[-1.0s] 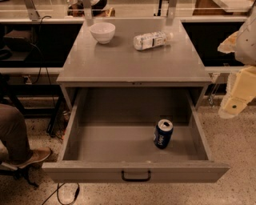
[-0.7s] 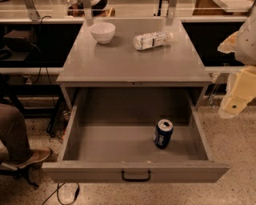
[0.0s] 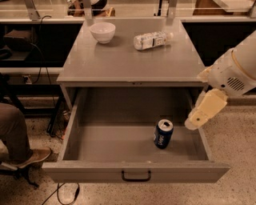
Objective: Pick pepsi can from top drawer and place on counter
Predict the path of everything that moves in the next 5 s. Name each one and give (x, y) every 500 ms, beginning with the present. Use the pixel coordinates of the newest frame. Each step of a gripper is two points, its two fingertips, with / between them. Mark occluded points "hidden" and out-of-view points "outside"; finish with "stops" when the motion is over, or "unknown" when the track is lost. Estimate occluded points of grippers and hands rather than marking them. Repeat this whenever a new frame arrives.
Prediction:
blue pepsi can: (163, 134) (163, 134) (163, 134) (163, 134) (163, 134) (163, 134) (163, 134) (163, 134) (163, 134) (164, 128) (168, 115)
robot gripper: (189, 126)/(198, 77) (179, 129)/(191, 84) (168, 132)/(184, 92) (164, 136)/(181, 96) (161, 140)/(179, 102) (159, 142)/(177, 104) (157, 144)/(174, 107) (156, 143)/(171, 111) (156, 136)/(163, 119) (158, 130)/(164, 114) (165, 117)/(170, 100)

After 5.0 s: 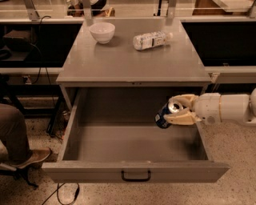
blue pepsi can: (168, 115) (172, 105) (173, 90) (173, 72) (168, 62) (160, 56) (152, 50) (151, 53) (150, 56) (151, 56) (153, 55)
robot gripper: (165, 117)/(170, 100) (168, 109)/(172, 90) (169, 93)/(173, 74) (169, 75)/(172, 55) (163, 63)/(166, 45) (154, 55)/(157, 40) (146, 47)/(148, 34) (145, 50)/(148, 37) (144, 54)/(149, 40) (144, 54)/(151, 39) (146, 56)/(156, 35)

